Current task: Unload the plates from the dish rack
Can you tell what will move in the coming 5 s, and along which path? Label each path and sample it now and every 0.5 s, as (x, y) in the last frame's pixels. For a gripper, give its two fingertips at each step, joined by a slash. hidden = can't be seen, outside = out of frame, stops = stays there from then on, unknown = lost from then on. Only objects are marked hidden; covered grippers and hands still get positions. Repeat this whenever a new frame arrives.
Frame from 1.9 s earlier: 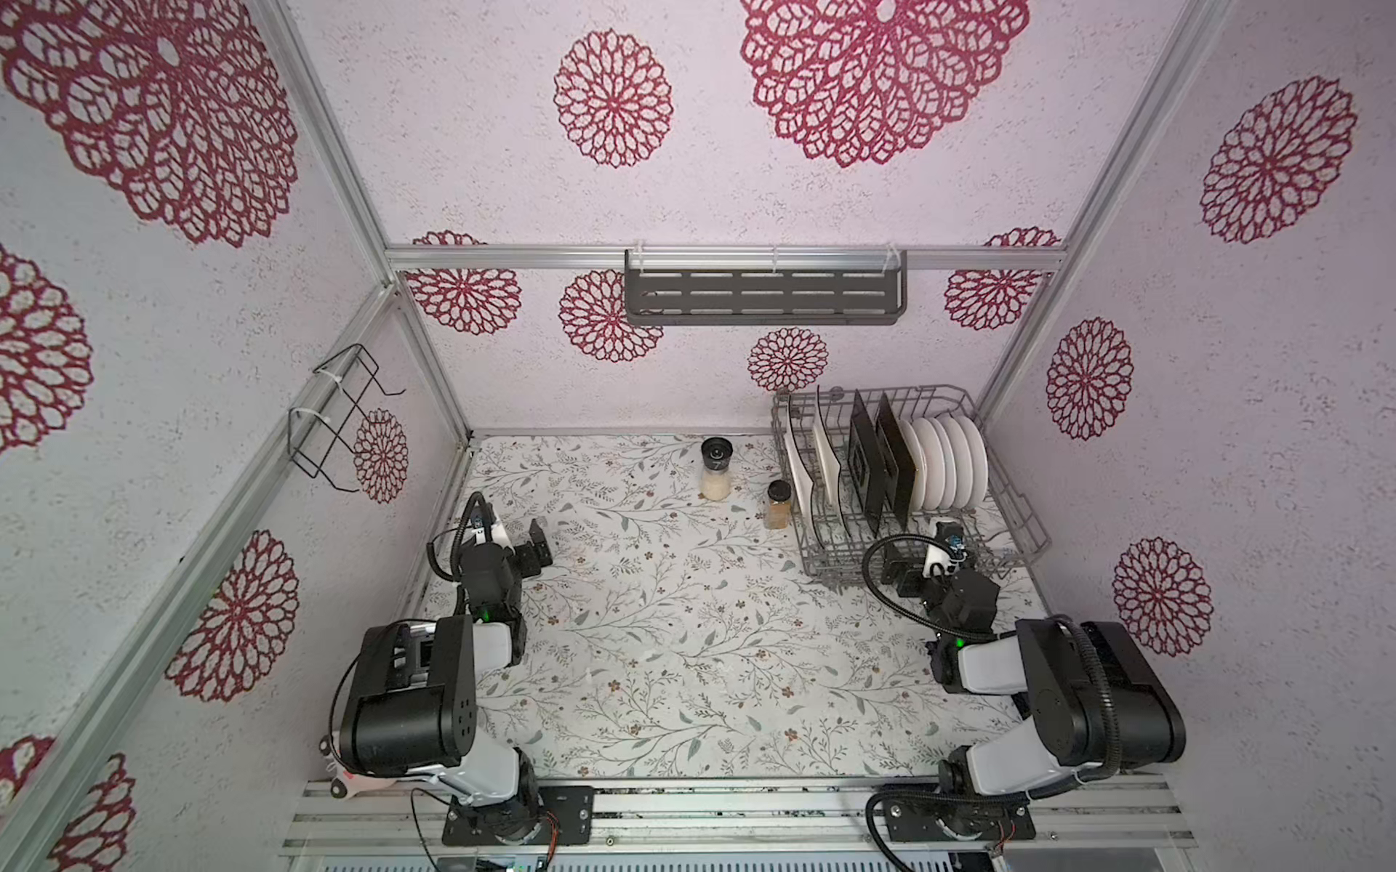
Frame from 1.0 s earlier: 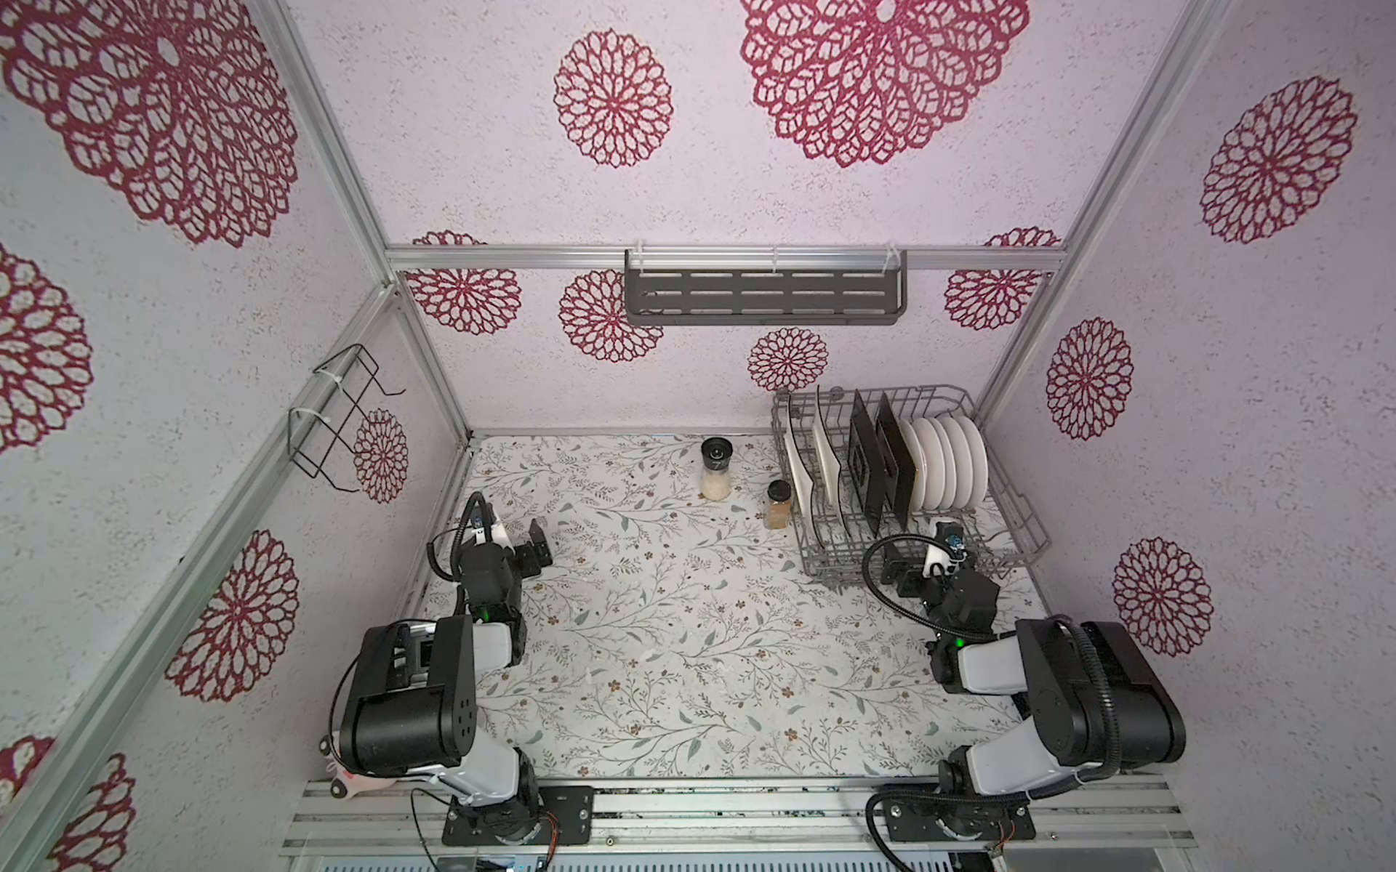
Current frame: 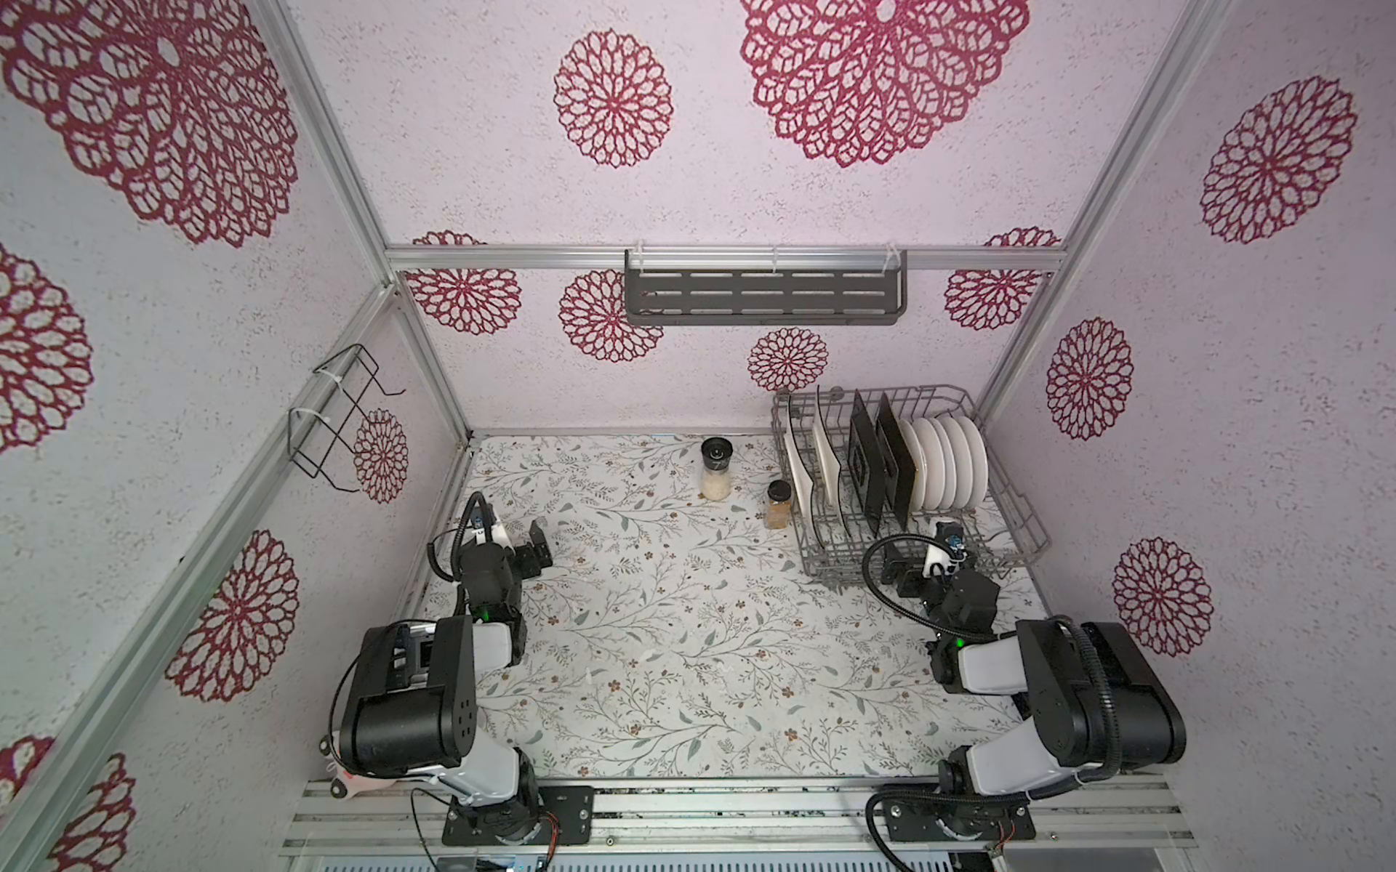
robot's left gripper: (477, 538)/(531, 524) (477, 486)/(537, 475) (545, 464)/(614, 477) (568, 541)/(629, 567) (596, 557)/(653, 590) (605, 564)/(659, 597) (610, 569)/(663, 602) stops
robot's right gripper: (888, 541)/(943, 541) (901, 523)/(958, 520) (836, 551)/(884, 529) (808, 577)/(851, 555) (793, 554)/(829, 537) (788, 531)/(818, 518) (797, 516)/(821, 507) (797, 506)/(812, 501) (796, 499)/(806, 495) (801, 494)/(809, 492) (805, 492)/(812, 490)

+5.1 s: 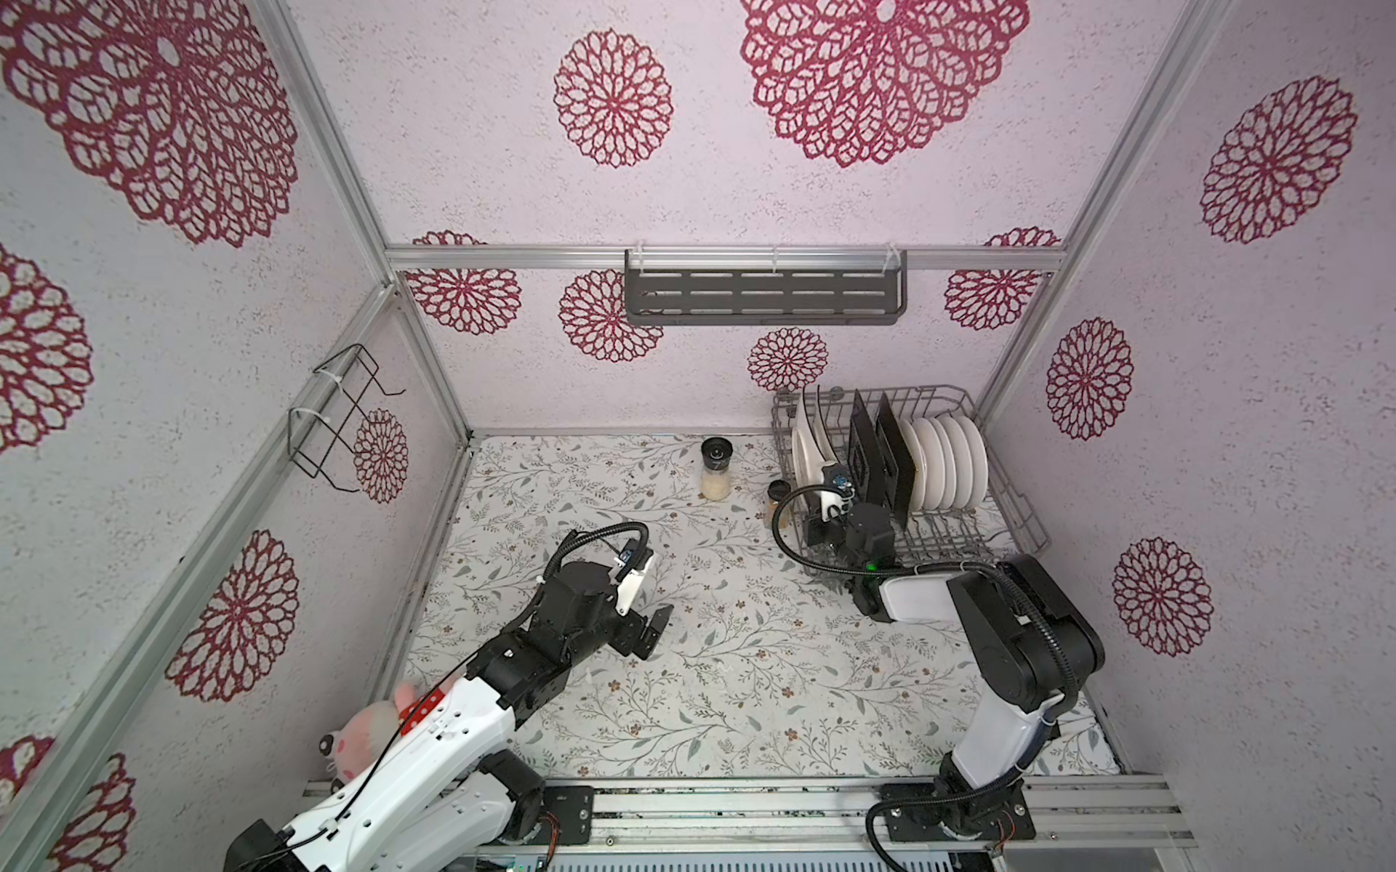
white square plate: (807, 453) (807, 449) (807, 450) (808, 453) (810, 452) (797, 455) (763, 470) (725, 496) (698, 513) (684, 522) (687, 517)
robot's left gripper: (620, 574)/(670, 609) (612, 568)/(664, 605) (610, 567)/(662, 605) (609, 564)/(661, 600) (600, 534)/(659, 567) (597, 506)/(658, 540) (557, 480)/(612, 476) (592, 498)/(621, 470) (624, 530)/(644, 499) (638, 533)/(651, 512) (642, 528)/(648, 518)
robot's right gripper: (805, 490)/(811, 488) (805, 481)/(812, 479) (807, 480)/(814, 478) (811, 479)/(818, 476) (819, 469)/(827, 466) (800, 477)/(808, 473) (768, 486)/(775, 480) (709, 536)/(713, 528) (687, 551)/(688, 544) (670, 566)/(669, 560) (673, 560)/(673, 554)

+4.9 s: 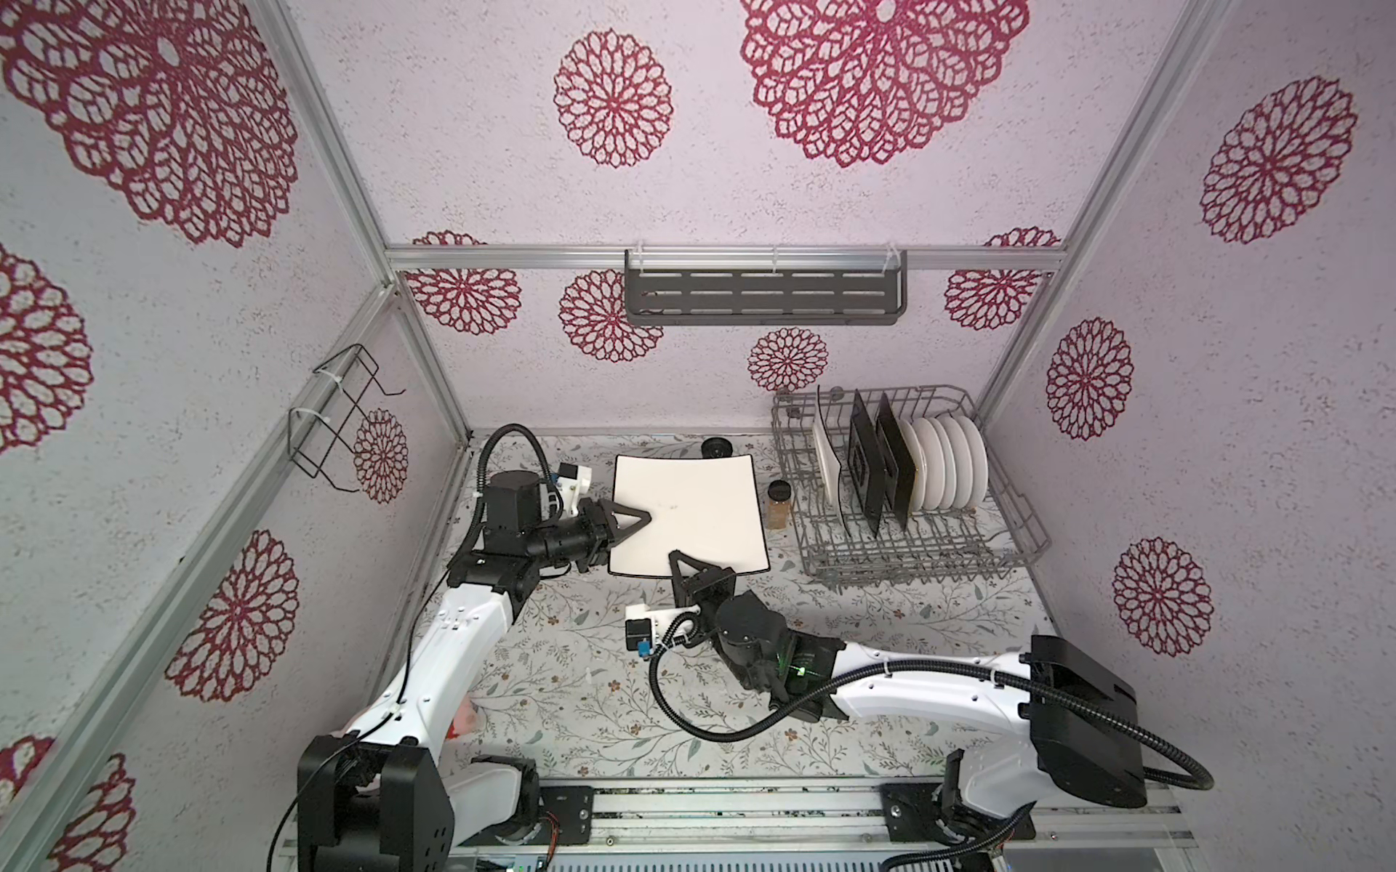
white square plate: (687, 517) (689, 520) (691, 533) (683, 542) (665, 559) (659, 582) (660, 586) (660, 590) (665, 598) stops
robot's left gripper: (642, 528)/(649, 516) (645, 531)/(648, 525) (646, 542)/(649, 536) (640, 549)/(643, 544) (625, 565)/(629, 560) (621, 587)/(626, 582) (623, 590)/(629, 586) (622, 591)/(628, 587) (616, 613)/(628, 605) (614, 620)/(630, 609) (615, 625)/(631, 615)
robot's right gripper: (672, 561)/(672, 555) (675, 563)/(675, 557) (677, 579)/(677, 564) (695, 593)/(698, 564) (727, 649)/(748, 600) (745, 631)/(790, 587) (721, 591)/(762, 576) (708, 601)/(745, 598) (701, 601)/(736, 600) stops

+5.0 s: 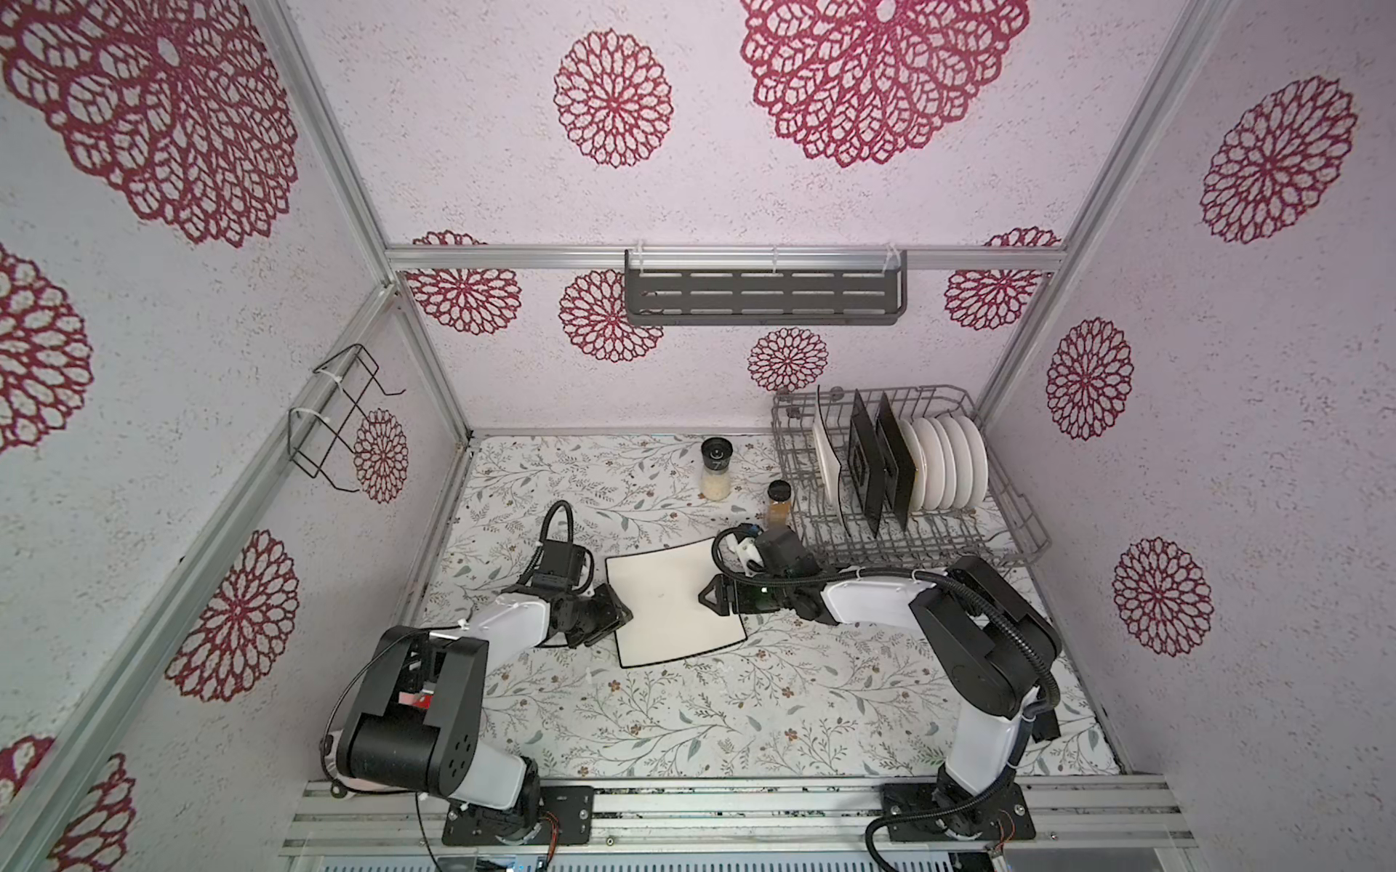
robot's left gripper: (615, 625)/(631, 615) (618, 613)/(633, 604) (613, 611)/(631, 602) (594, 577)/(618, 567) (580, 561)/(616, 550) (556, 563)/(605, 564) (559, 580)/(611, 596) stops
robot's right gripper: (700, 599)/(731, 598) (710, 603)/(736, 603) (710, 607)/(745, 602) (718, 590)/(761, 572) (756, 556)/(807, 529) (789, 571)/(842, 542) (812, 590)/(867, 560) (819, 564)/(873, 546) (813, 542)/(861, 529) (812, 519)/(856, 508) (814, 505)/(853, 496)

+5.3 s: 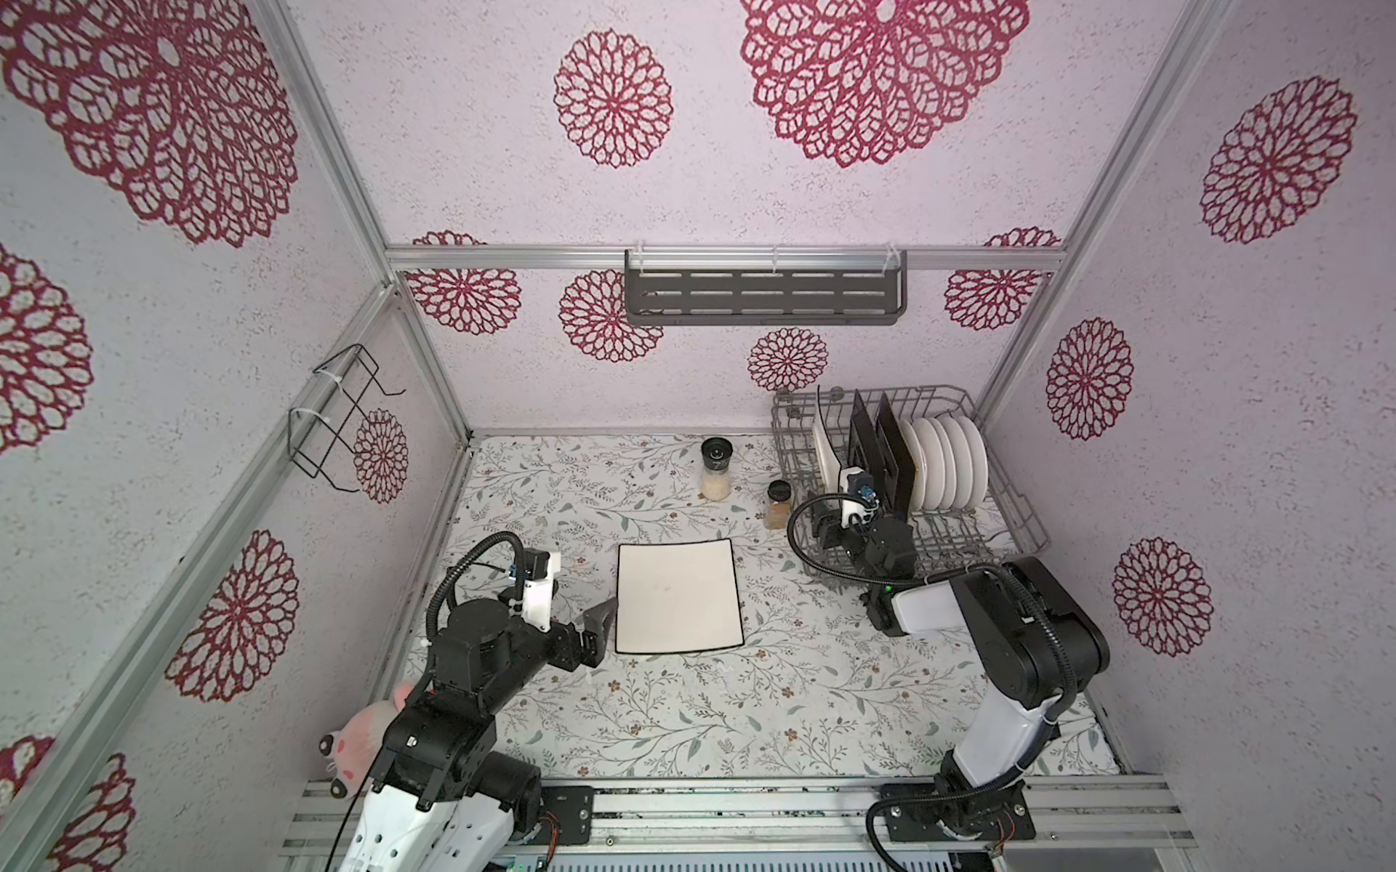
robot's right gripper: (811, 493)/(845, 485) (813, 486)/(836, 481) (820, 483)/(832, 480) (827, 478)/(835, 476) (829, 475)/(836, 474) (830, 476)/(837, 474) (829, 473)/(835, 471) (828, 471)/(834, 469) (828, 469)/(834, 467) (823, 466)/(830, 464) (808, 461)/(814, 458)

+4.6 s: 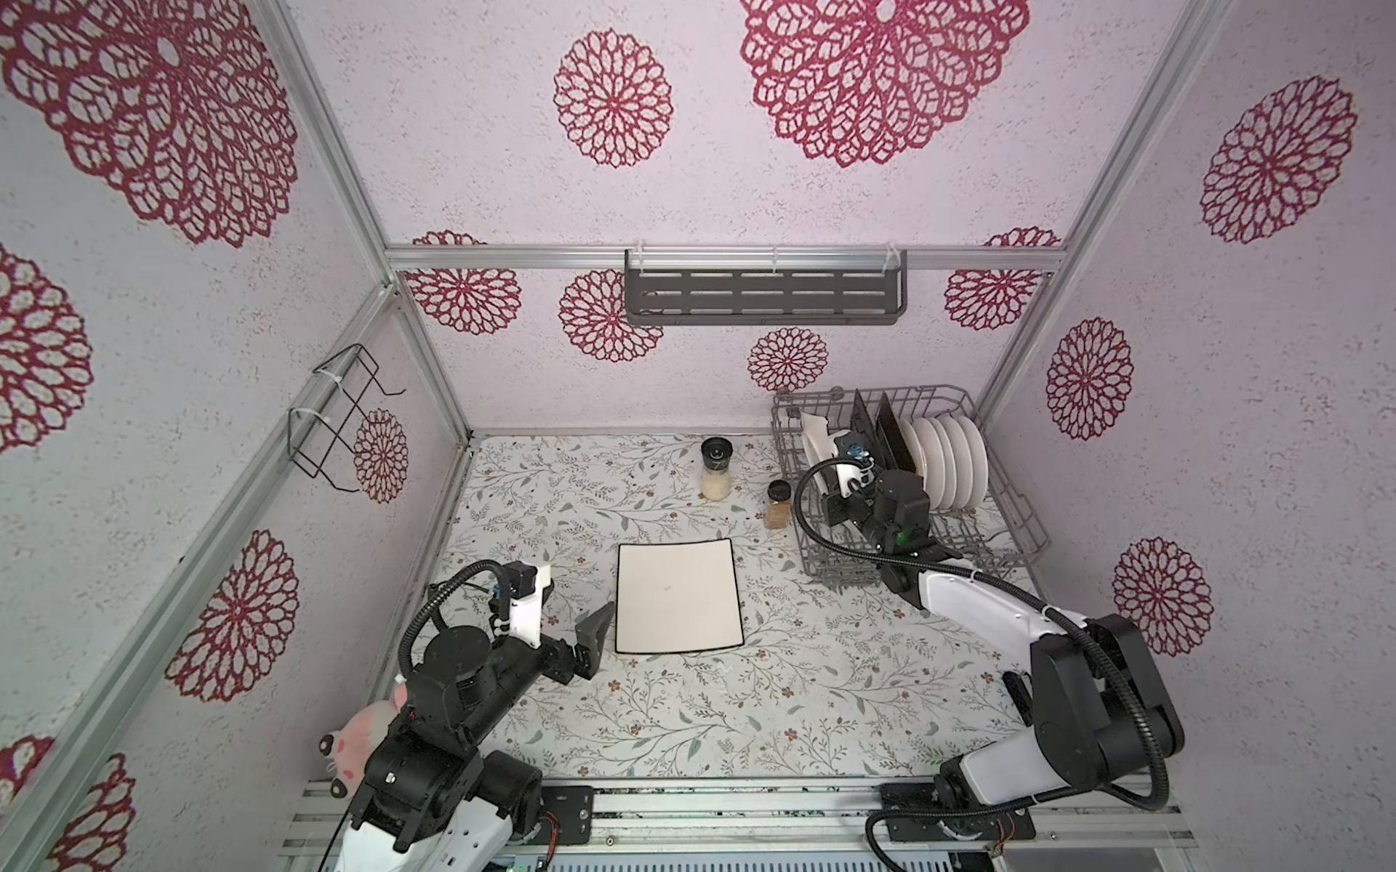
white square plate: (822, 456) (800, 451) (770, 453) (753, 479) (736, 504) (719, 522) (704, 530) (704, 537) stops
robot's left gripper: (555, 584)/(613, 606) (540, 580)/(601, 598) (516, 550)/(581, 556) (575, 497)/(629, 495) (604, 513)/(631, 487) (628, 538)/(648, 512) (643, 543)/(660, 520) (654, 538)/(664, 522) (660, 535)/(664, 526) stops
robot's right gripper: (822, 465)/(828, 462) (802, 462)/(809, 458) (783, 480)/(788, 474) (748, 521)/(750, 513) (728, 556)/(728, 550) (702, 568)/(700, 563) (685, 578)/(684, 572) (689, 584)/(688, 579) stops

